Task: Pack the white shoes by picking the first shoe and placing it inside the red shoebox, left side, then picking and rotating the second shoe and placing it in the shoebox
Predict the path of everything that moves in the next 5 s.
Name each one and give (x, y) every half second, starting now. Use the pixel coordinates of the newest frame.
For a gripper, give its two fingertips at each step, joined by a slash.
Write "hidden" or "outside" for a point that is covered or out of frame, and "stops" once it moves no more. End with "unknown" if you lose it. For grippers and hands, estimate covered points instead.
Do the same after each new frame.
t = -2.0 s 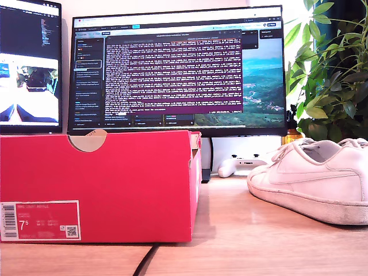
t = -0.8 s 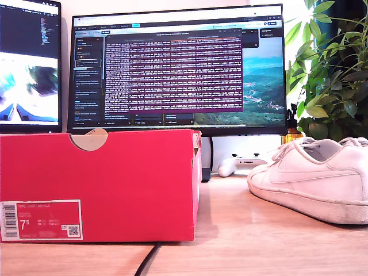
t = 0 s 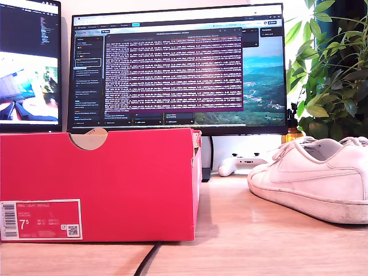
white sneaker: (315, 181) (315, 181) (315, 181) (315, 181) (316, 179) (297, 157) (247, 98) (163, 79) (126, 95) (116, 127) (107, 158)
right gripper: outside outside outside (311, 151)/(336, 153) (302, 193)/(321, 182) (276, 165)/(288, 159) (217, 95)/(229, 97) (138, 57)/(150, 62) (102, 72)/(117, 79) (90, 109)/(105, 116) (87, 139)/(100, 146)

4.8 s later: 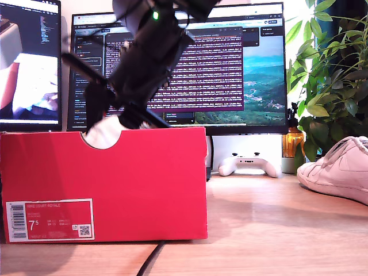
white sneaker: (108, 155) (105, 162) (101, 169) (93, 178) stops
right gripper: (86, 137)/(99, 144) (88, 141)/(100, 148) (85, 144)/(99, 151) (66, 139)/(85, 150) (96, 103)/(118, 116) (142, 85)/(171, 98) (211, 101)/(243, 105) (255, 112)/(287, 110) (302, 87)/(336, 84) (367, 112)/(367, 103) outside

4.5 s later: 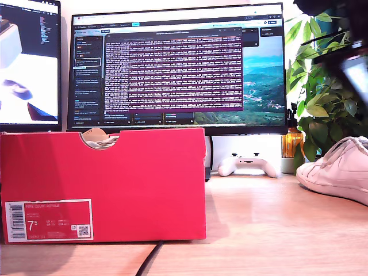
white sneaker: (350, 172) (350, 172) (350, 172) (349, 172) (346, 173) (338, 167) (319, 131) (275, 77) (223, 30) (193, 46) (172, 86)
right gripper: (367, 112)/(367, 103) outside outside outside outside outside (358, 101)/(367, 103) (316, 75)/(325, 79) (254, 37)/(263, 43) (221, 46)/(229, 50) (191, 71)/(199, 74)

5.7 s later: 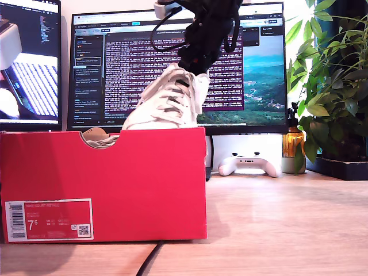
white sneaker: (166, 112) (167, 148) (162, 172) hidden hidden hidden hidden hidden hidden hidden hidden
right gripper: (178, 94)/(186, 98) (177, 131)/(184, 135) (170, 146)/(177, 149) (164, 152)/(178, 148) (167, 106)/(175, 99) (191, 89)/(194, 89) (212, 94)/(215, 94) (220, 97)/(223, 97) (231, 95)/(234, 95) (270, 71)/(274, 71) (292, 89)/(296, 89)

